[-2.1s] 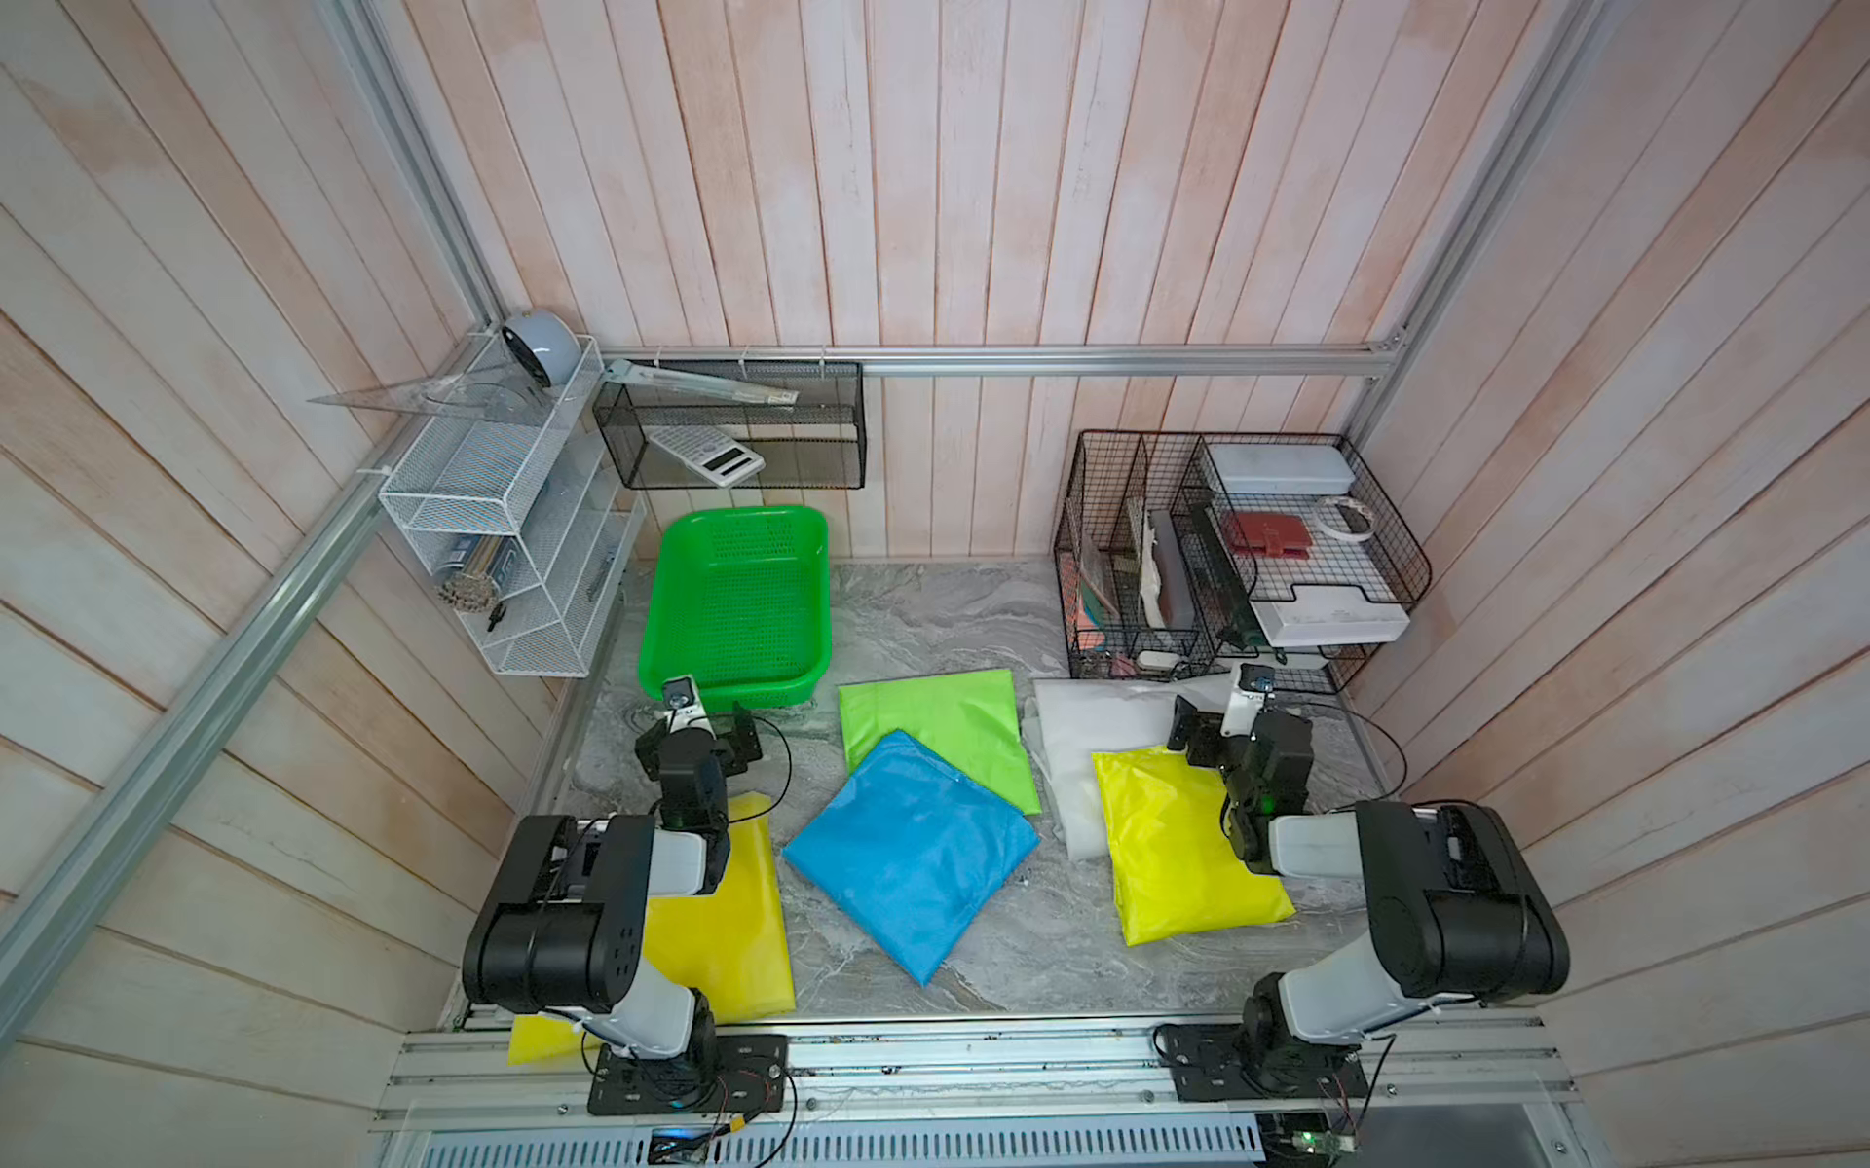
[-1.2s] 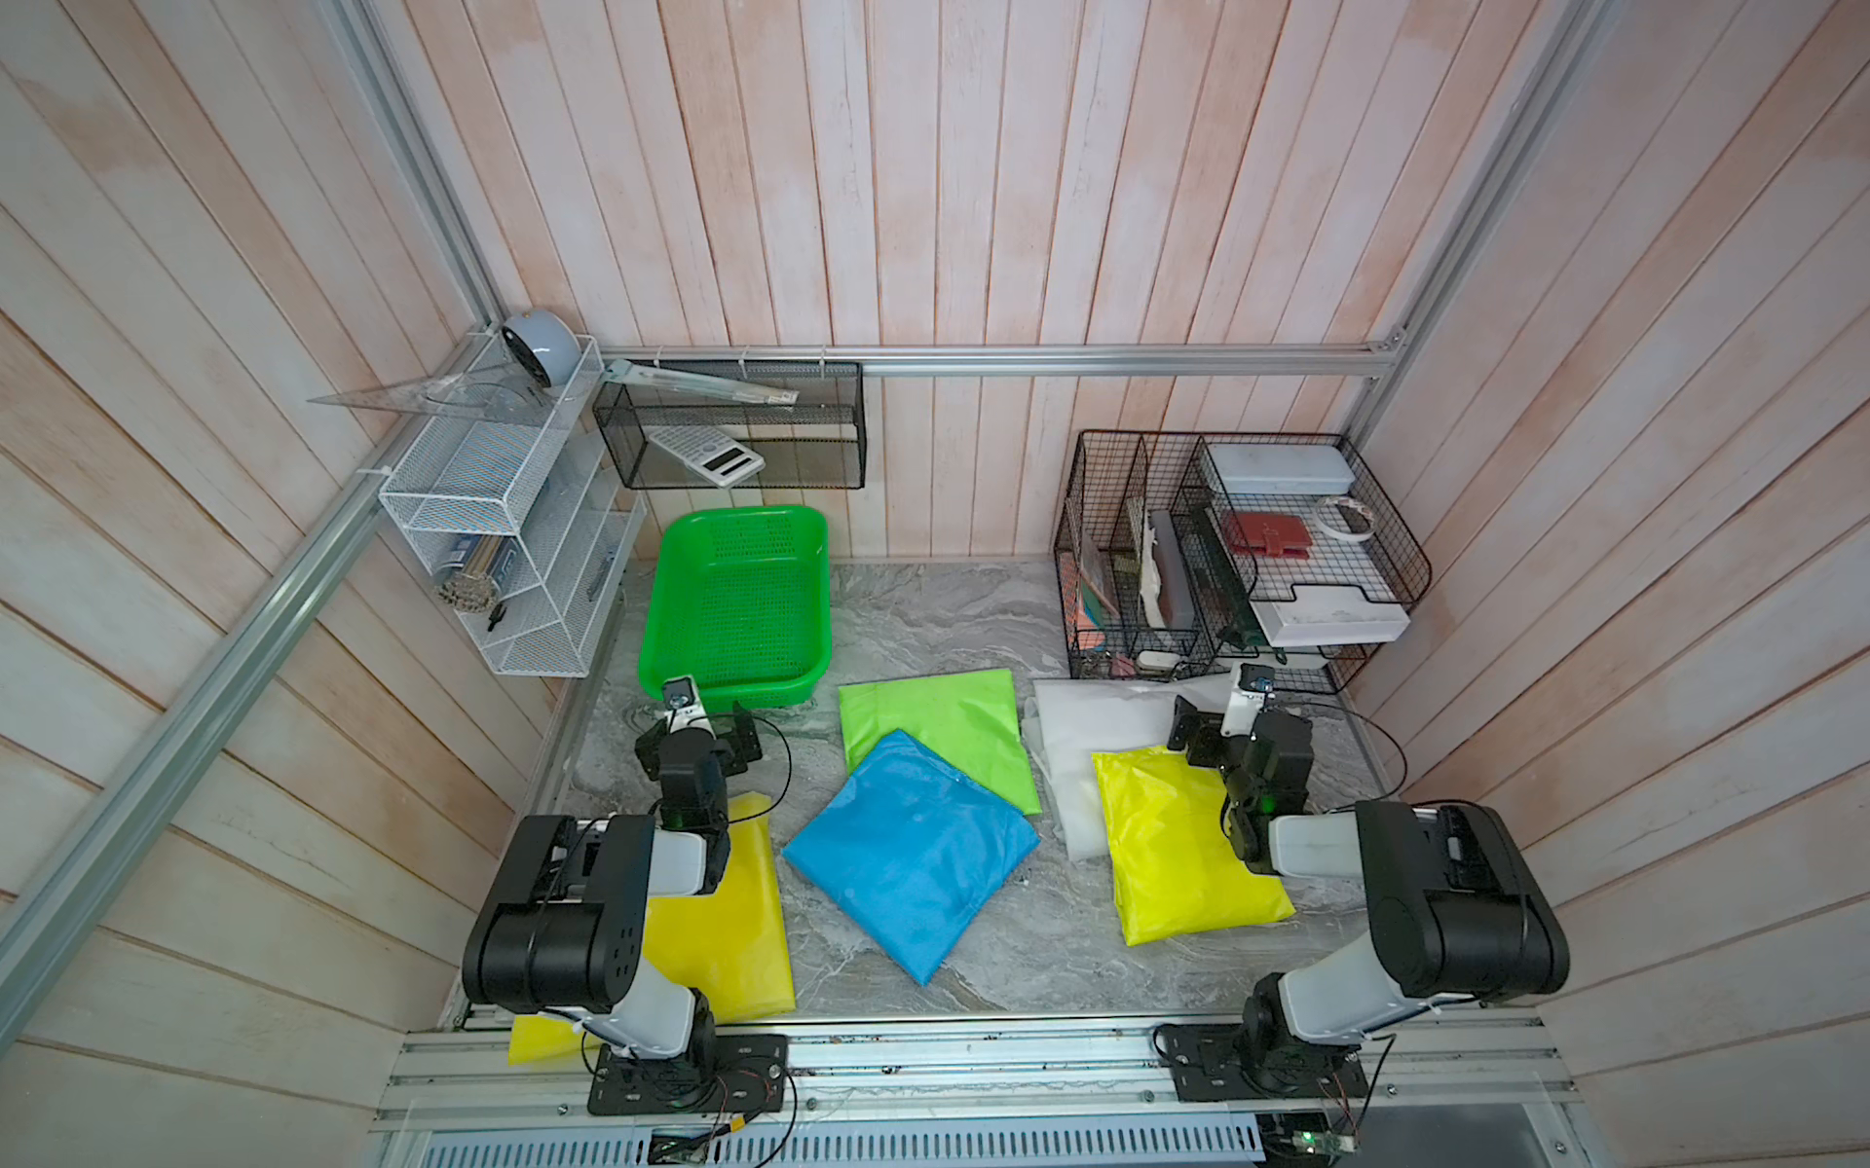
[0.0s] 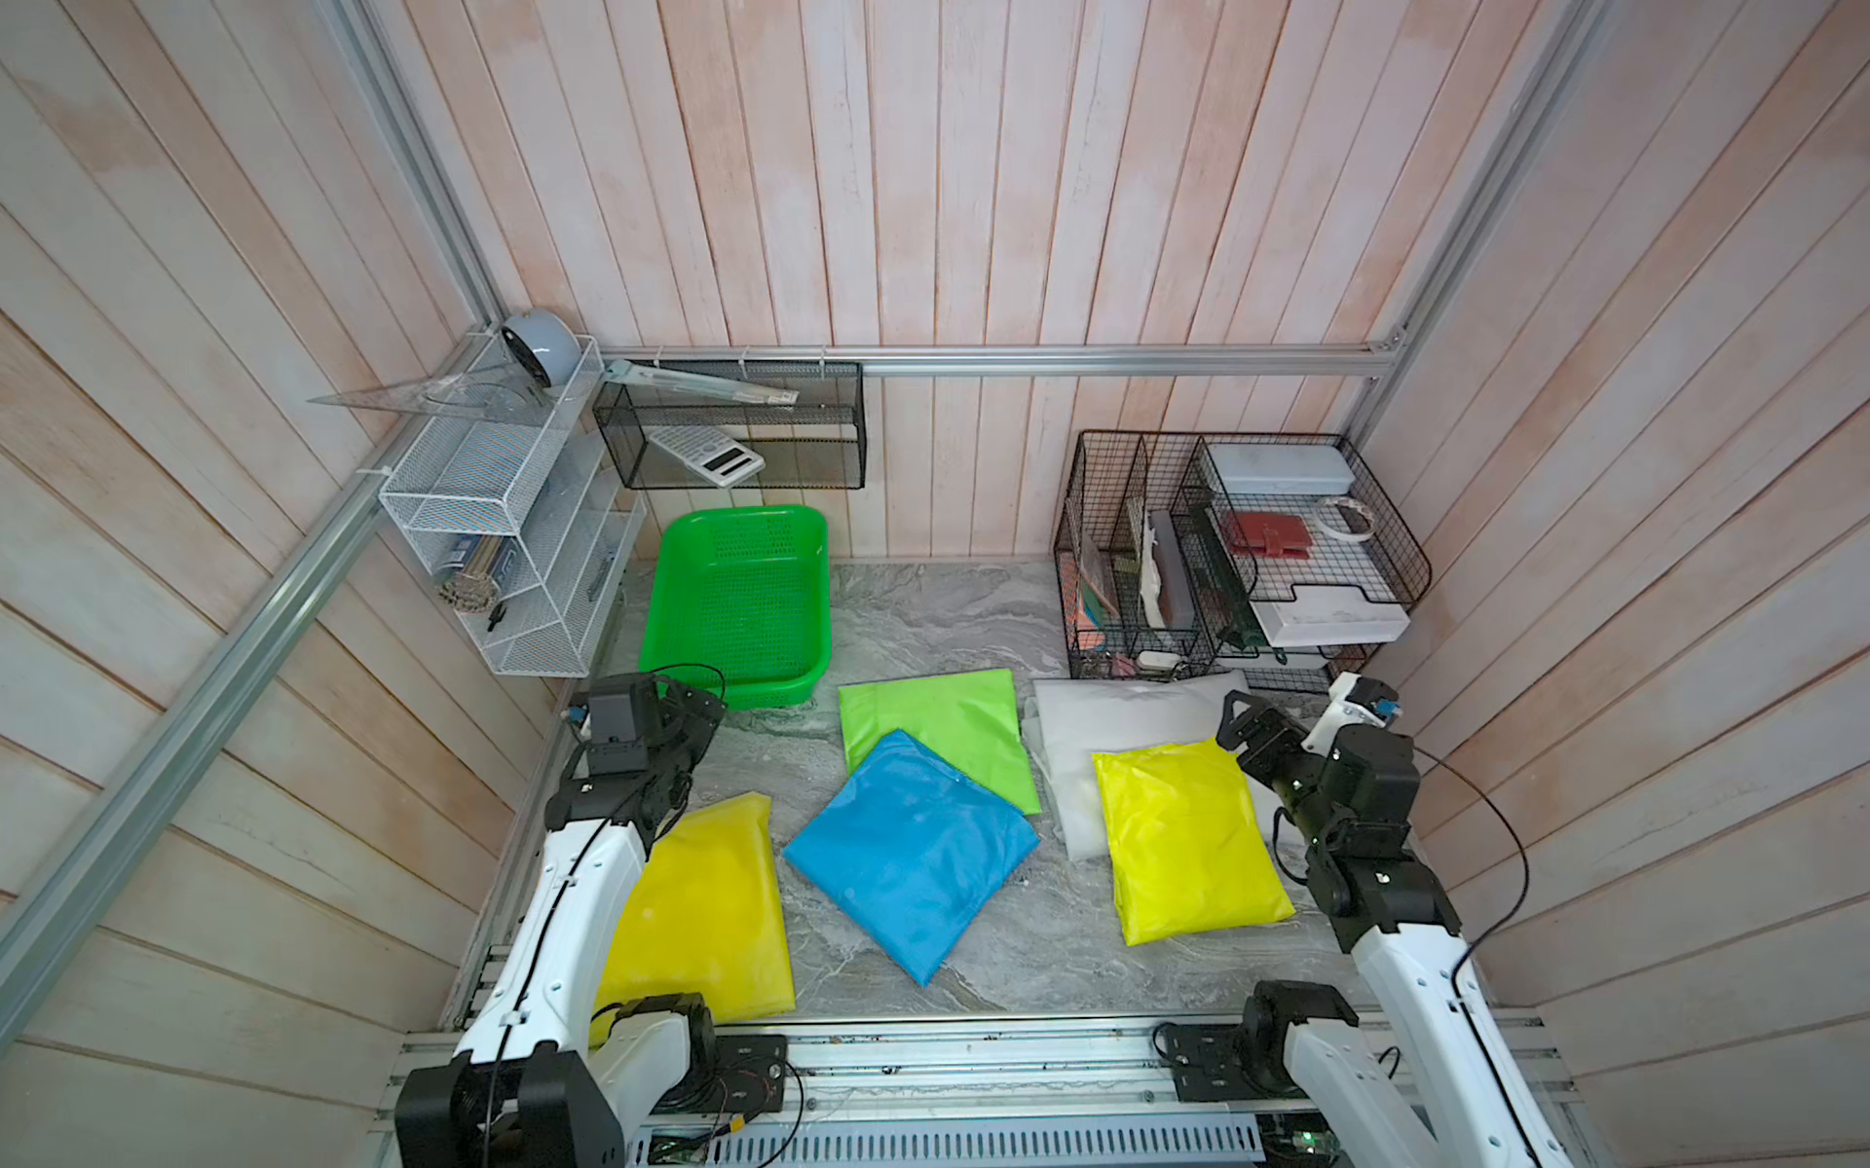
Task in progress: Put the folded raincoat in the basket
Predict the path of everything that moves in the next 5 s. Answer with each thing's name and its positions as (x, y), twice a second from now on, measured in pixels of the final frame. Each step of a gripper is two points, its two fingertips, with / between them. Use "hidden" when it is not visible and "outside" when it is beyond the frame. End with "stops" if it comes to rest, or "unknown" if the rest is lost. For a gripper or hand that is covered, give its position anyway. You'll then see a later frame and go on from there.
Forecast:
green plastic basket: (739, 604) (739, 604) (745, 604) (783, 604) (856, 616) (888, 617) (929, 627) (943, 634) (926, 634) stops
blue folded raincoat: (912, 853) (912, 853) (912, 853) (913, 854) (920, 861) (923, 867) (925, 885) stops
lime green folded raincoat: (938, 748) (938, 748) (938, 748) (940, 749) (950, 756) (950, 759) (952, 774) (955, 791) stops
small yellow folded raincoat: (1186, 841) (1186, 841) (1186, 841) (1186, 841) (1186, 841) (1187, 841) (1201, 853) (1218, 870) stops
robot's left gripper: (682, 759)/(711, 696) (709, 722)/(731, 656) (729, 710)/(741, 674) (737, 703)/(744, 688) (753, 679)/(761, 672) (771, 651)/(782, 646) (813, 636)/(822, 633) (798, 651)/(842, 637) (684, 644)/(735, 607) (805, 835)/(846, 808) (843, 910)/(865, 894)
robot's right gripper: (1232, 695)/(1285, 732) (1164, 780)/(1205, 800) (1159, 794)/(1196, 813) (1160, 794)/(1196, 813) (1160, 794)/(1196, 812) (1144, 808)/(1182, 825) (1142, 810)/(1181, 828) (1143, 807)/(1182, 826) (1136, 810)/(1174, 826) (1039, 849)/(1088, 848) (1022, 881)/(1076, 883)

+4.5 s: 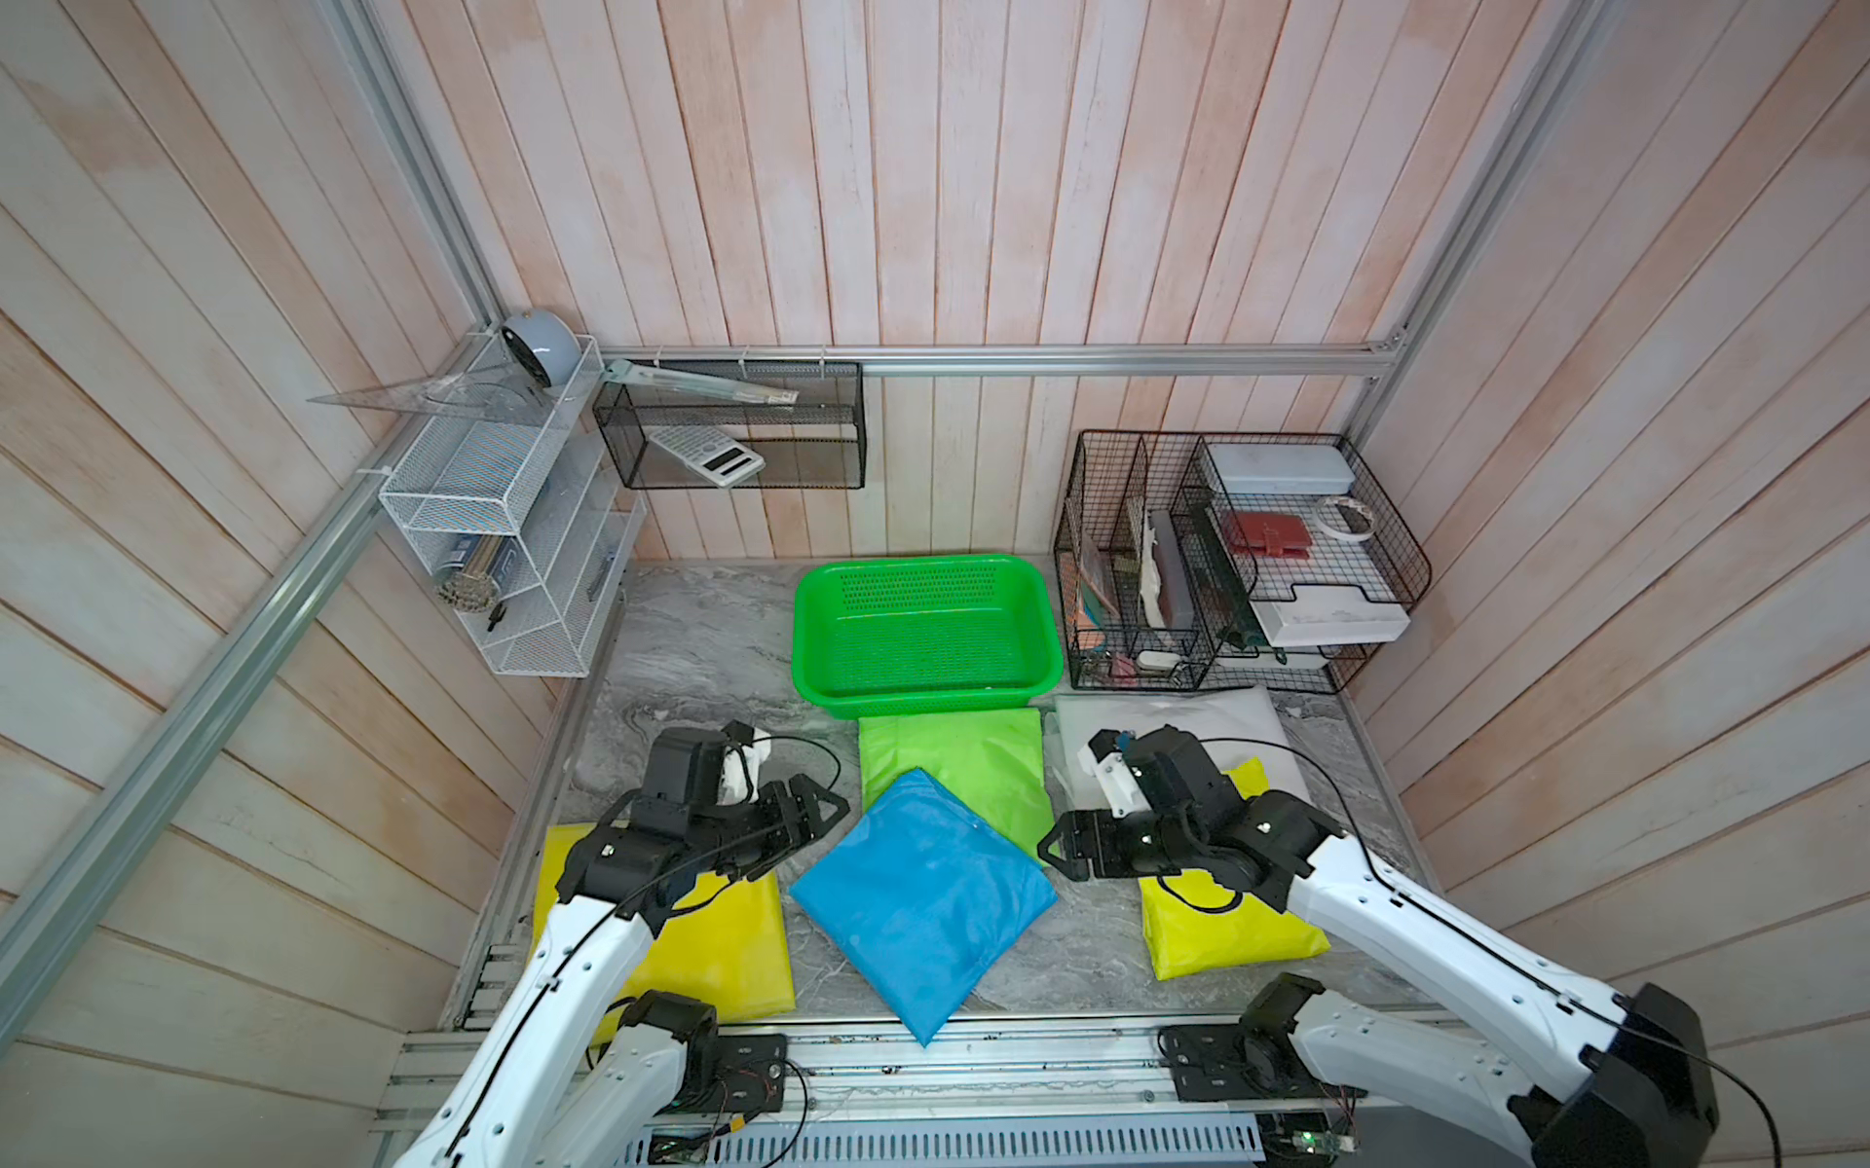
blue folded raincoat: (923, 899) (925, 898) (926, 897) (926, 896) (923, 894) (947, 871) (989, 851) (991, 861) (989, 870) stops
robot's left gripper: (805, 835)/(846, 808) (843, 910)/(865, 894) (830, 909)/(854, 894) (829, 901)/(853, 886) (829, 900)/(853, 884) (813, 896)/(858, 870) (832, 872)/(880, 851) (847, 859)/(881, 842) (860, 871)/(888, 853) (862, 877)/(877, 867) (855, 875)/(856, 875)
robot's right gripper: (1039, 849)/(1088, 848) (1022, 881)/(1076, 883) (1007, 891)/(1056, 893) (1016, 887)/(1043, 895) (1018, 892)/(1021, 893) (1048, 834)/(1051, 835) (1088, 843)/(1091, 844) (1090, 845)/(1093, 845) (1085, 854)/(1089, 854) stops

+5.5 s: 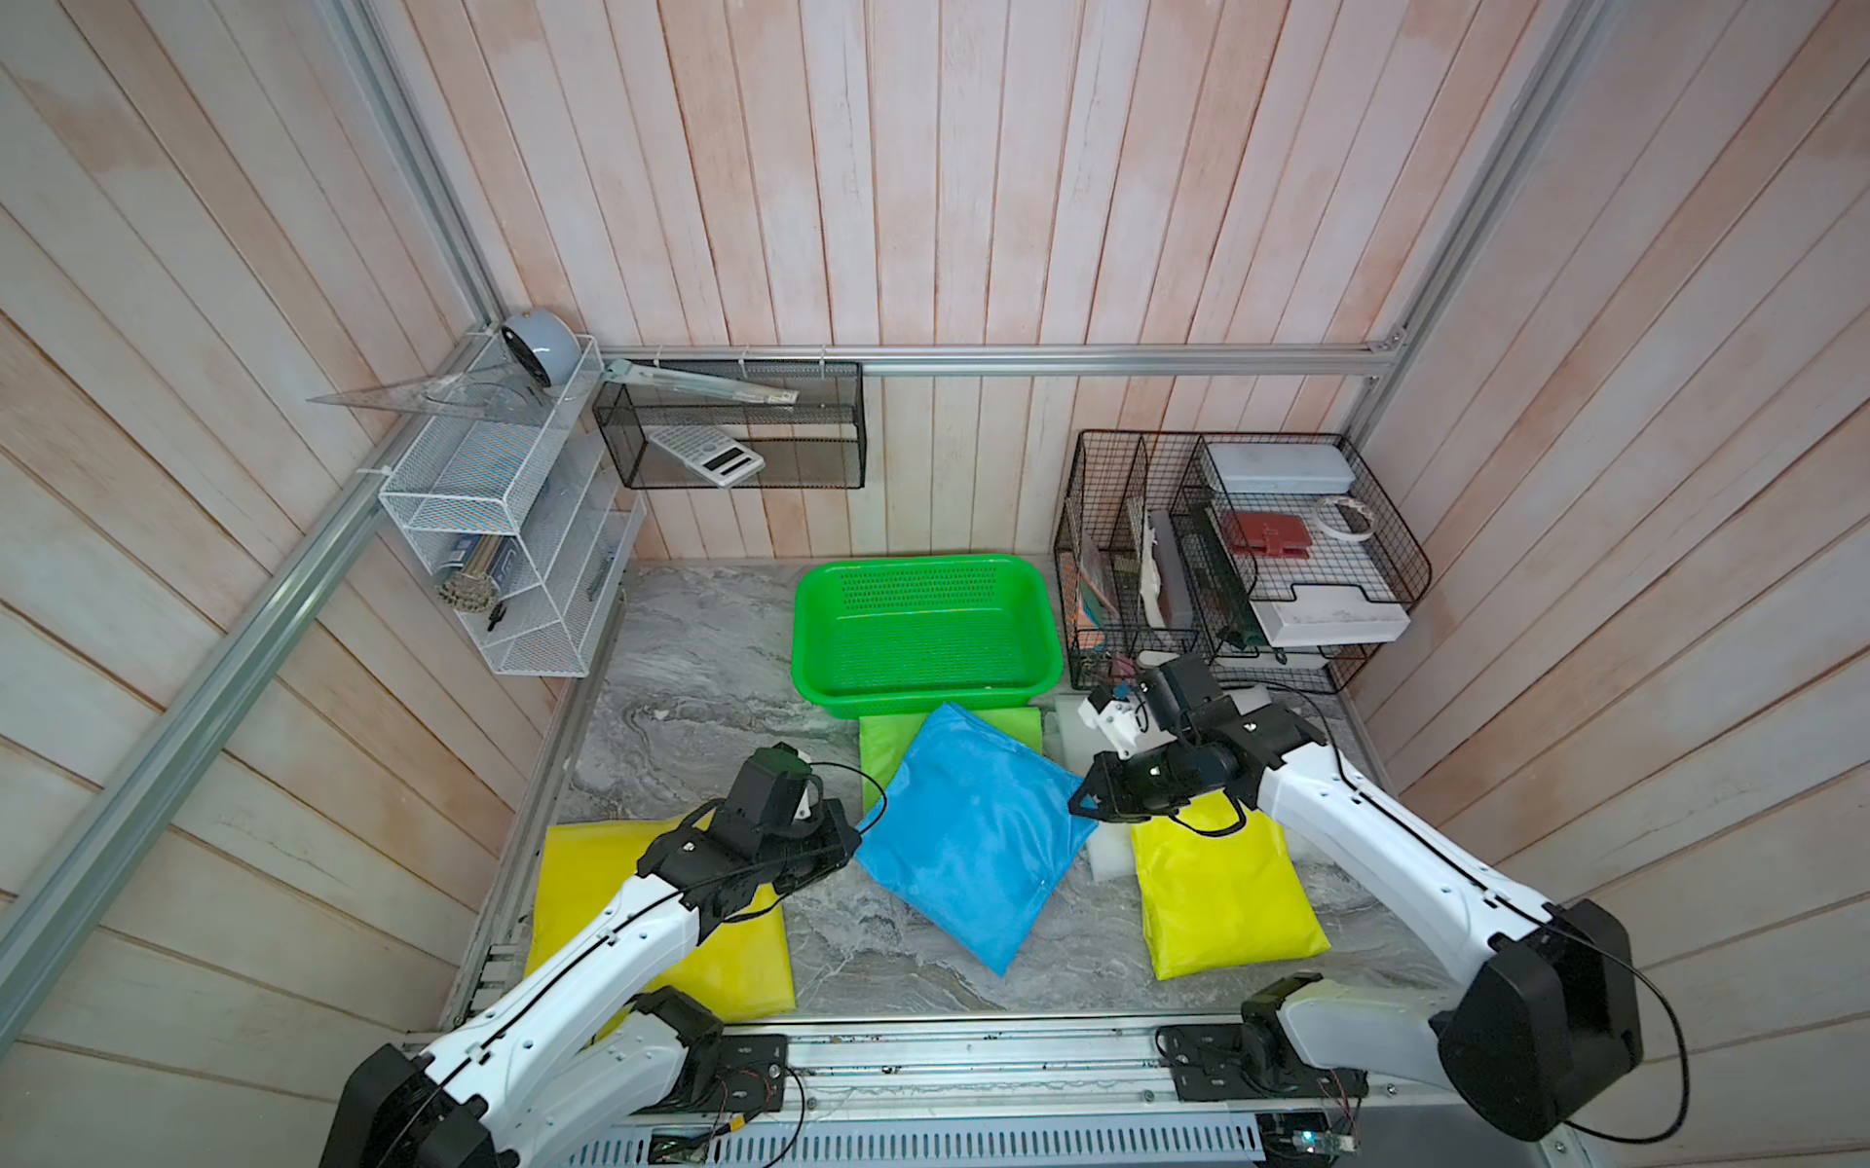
blue folded raincoat: (973, 832) (966, 710) (953, 596) (944, 596) (935, 610) (931, 623) (929, 628) stops
robot's left gripper: (857, 840)/(858, 840) (865, 730)/(866, 729) (874, 654)/(875, 654) (869, 652)/(870, 651) (873, 662)/(873, 661) (871, 675)/(873, 673) (861, 666)/(880, 649) (844, 637)/(867, 619) (808, 689)/(835, 671) (795, 812)/(825, 795) (737, 878)/(768, 856)
robot's right gripper: (1071, 807)/(1074, 807) (1059, 655)/(1062, 655) (1023, 544)/(1026, 543) (1006, 542)/(1010, 541) (990, 562)/(993, 562) (985, 577)/(989, 577) (983, 585)/(986, 585) (968, 588)/(998, 583) (981, 541)/(1021, 535) (1018, 718)/(1059, 707) (1079, 870)/(1121, 858)

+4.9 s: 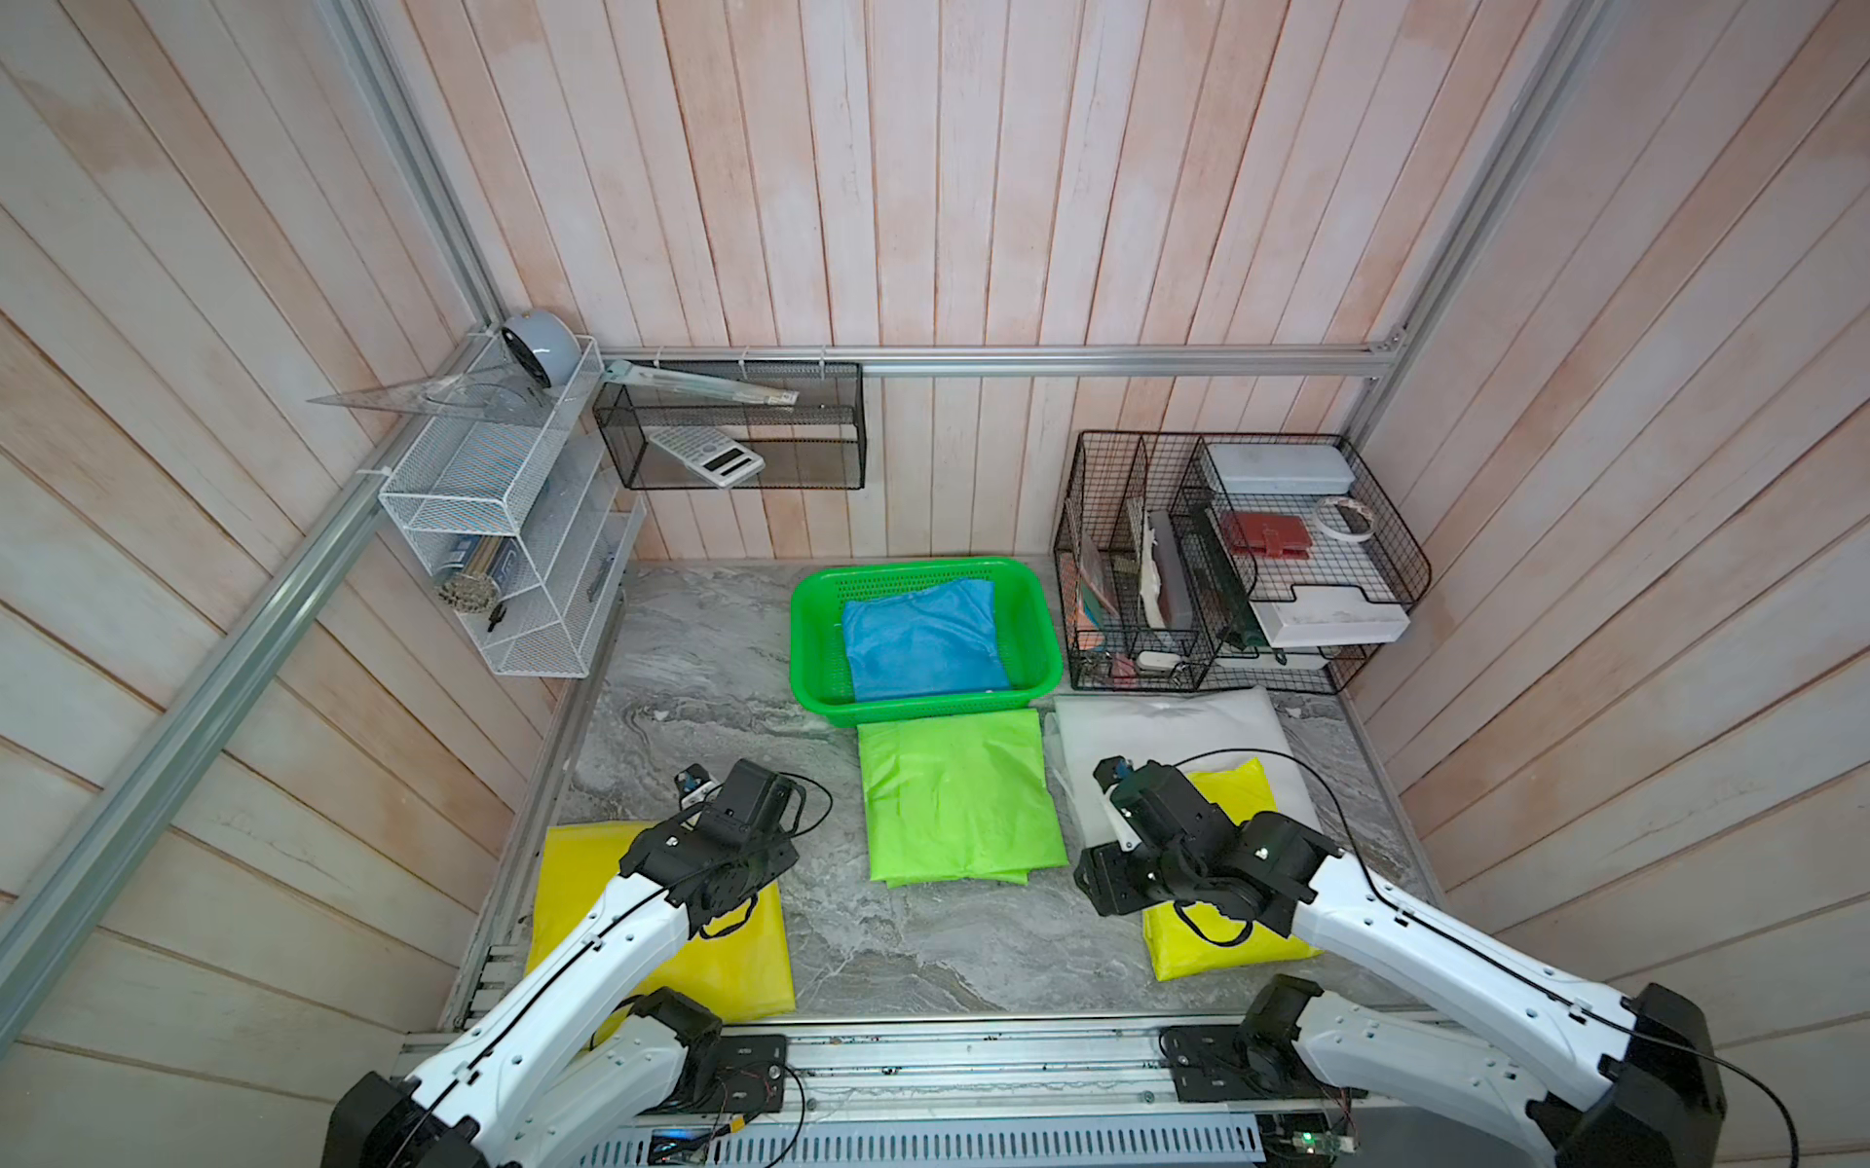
lime green folded raincoat: (958, 794) (958, 794) (958, 794) (958, 794) (956, 821) (954, 866) (953, 882) (944, 879) (941, 879) (944, 879) (985, 874)
large yellow folded raincoat: (657, 923) (675, 894) (703, 855) stops
robot's left gripper: (744, 867)/(774, 845) (761, 858)/(789, 842) (783, 797)/(814, 782) (787, 841)/(816, 821) (788, 854)/(817, 833) (857, 847)/(882, 831) (890, 848)/(909, 838) (874, 855)/(894, 845) (875, 854)/(894, 845) (875, 854)/(894, 845) (856, 845)/(898, 827)
robot's right gripper: (1076, 876)/(1118, 864) (1074, 834)/(1119, 820) (1041, 844)/(1086, 834) (977, 833)/(1006, 827) (953, 850)/(962, 848) (957, 929)/(968, 923) (1014, 868)/(1049, 868) (1042, 917)/(1080, 925) (1011, 896)/(1036, 910) (1029, 898)/(1032, 900) (1078, 895)/(1081, 896)

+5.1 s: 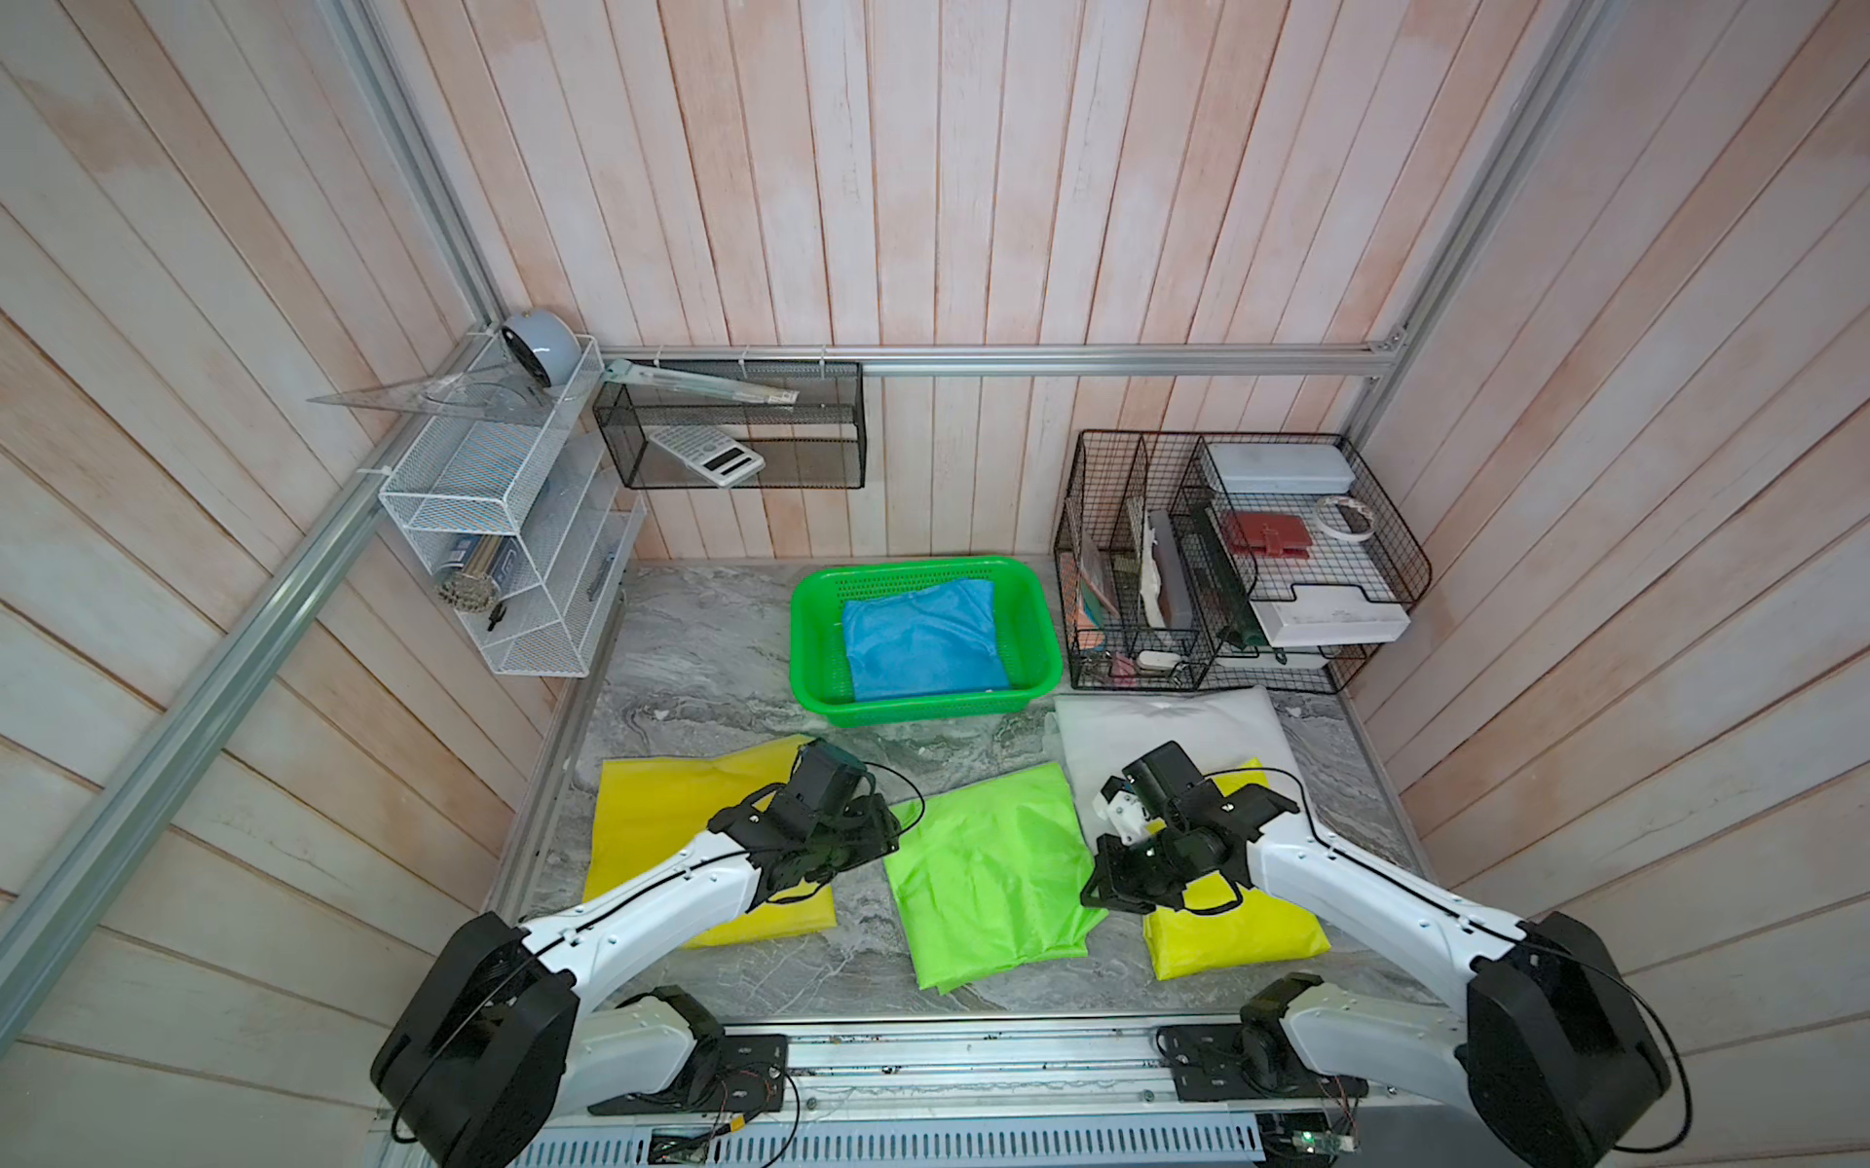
green plastic basket: (923, 639) (923, 639) (923, 639) (923, 639) (923, 639) (923, 639) (923, 639) (923, 639) (917, 653) (909, 676) (915, 691)
lime green folded raincoat: (991, 873) (999, 900) (999, 902) (999, 902) (994, 892) (975, 814) (938, 662) (923, 614) (913, 640) (904, 678) (912, 692)
robot's left gripper: (855, 846)/(898, 828) (874, 841)/(911, 827) (872, 861)/(906, 847) (884, 866)/(907, 855) (894, 852)/(895, 851) (887, 743)/(888, 743) (840, 581)/(841, 580) (843, 550)/(844, 549) (848, 598)/(848, 597) (835, 646)/(836, 645) (833, 650)/(840, 646)
robot's right gripper: (1083, 900)/(1087, 901) (1098, 917)/(1101, 918) (1098, 920)/(1101, 920) (1098, 920)/(1101, 920) (1093, 920)/(1096, 920) (1070, 847)/(1073, 848) (1016, 665)/(1018, 666) (992, 633)/(995, 635) (982, 661)/(984, 663) (966, 721)/(969, 723) (977, 723)/(985, 727)

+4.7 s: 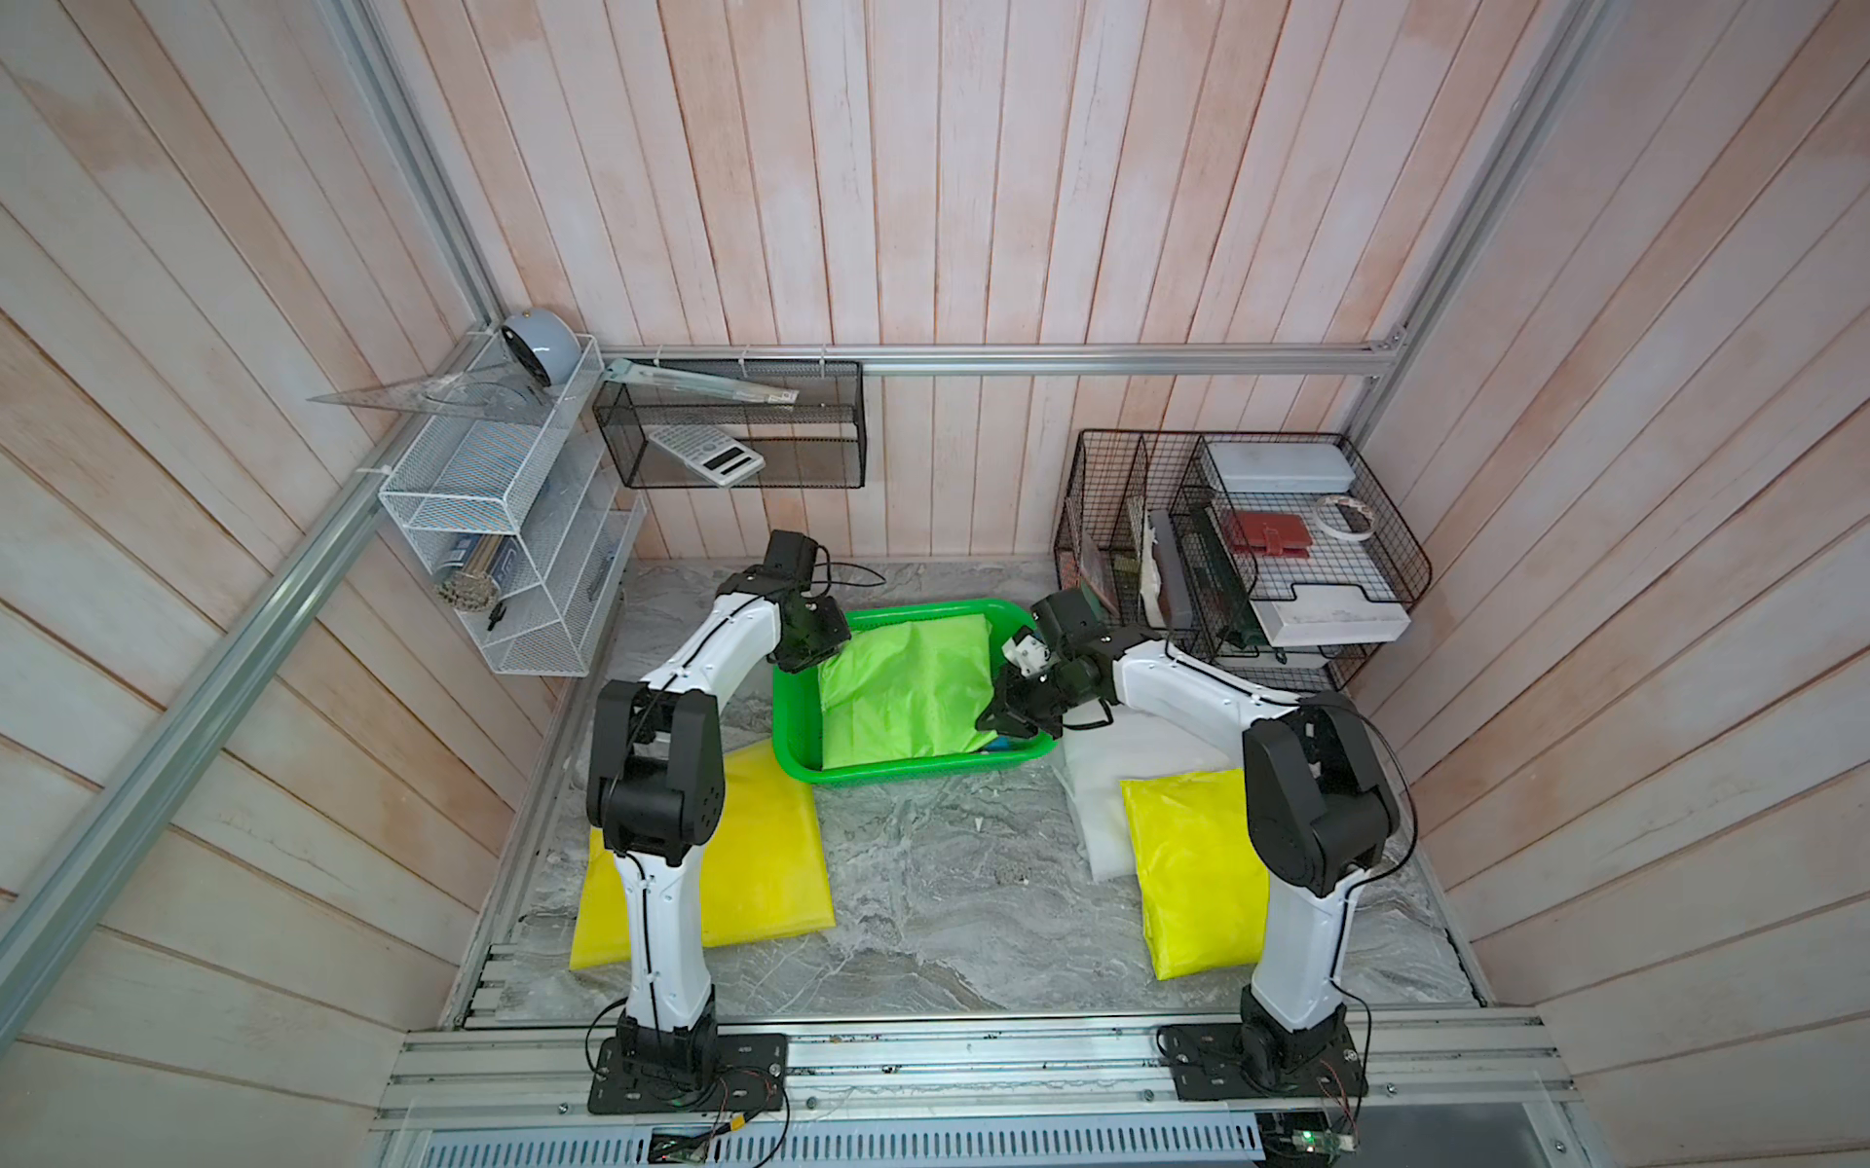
robot's left gripper: (834, 649)/(835, 648) (825, 651)/(847, 640) (805, 619)/(836, 603) (808, 711)/(833, 693) (783, 753)/(809, 734) (758, 831)/(784, 809) (755, 872)/(778, 850) (667, 853)/(688, 823) (596, 856)/(614, 811) (570, 799)/(607, 747) (583, 797)/(621, 755)
robot's right gripper: (976, 726)/(979, 727) (972, 723)/(994, 734) (994, 695)/(1026, 703) (924, 682)/(928, 685) (919, 687)/(934, 697) (960, 713)/(983, 720) (899, 913)/(935, 907) (810, 903)/(847, 902) (791, 898)/(823, 899) stops

